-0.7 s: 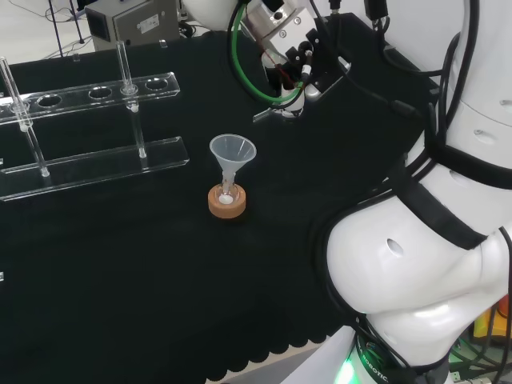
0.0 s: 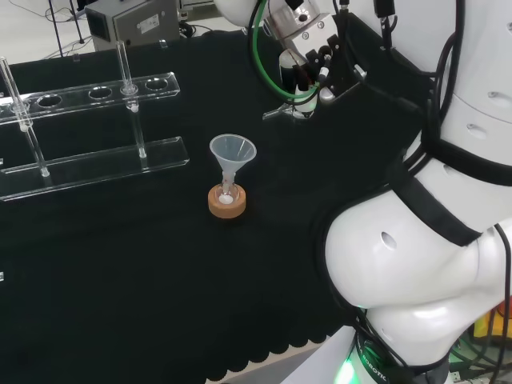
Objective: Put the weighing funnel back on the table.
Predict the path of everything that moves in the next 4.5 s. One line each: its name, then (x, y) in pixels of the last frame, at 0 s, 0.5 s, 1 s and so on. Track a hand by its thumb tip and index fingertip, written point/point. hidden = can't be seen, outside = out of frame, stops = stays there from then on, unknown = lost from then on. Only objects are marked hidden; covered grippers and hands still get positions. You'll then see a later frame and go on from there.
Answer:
glass weighing funnel: (286, 110) (282, 119) (278, 129) (277, 139) (275, 145) (272, 149) stops
five-fingered robot hand: (302, 114)/(294, 102) (297, 124)/(291, 111) (293, 134)/(289, 120) (291, 144)/(288, 131) (288, 151)/(286, 137) (285, 155)/(283, 141) (281, 156)/(280, 142) (280, 154)/(280, 141) (281, 150)/(282, 139) (282, 146)/(284, 137)

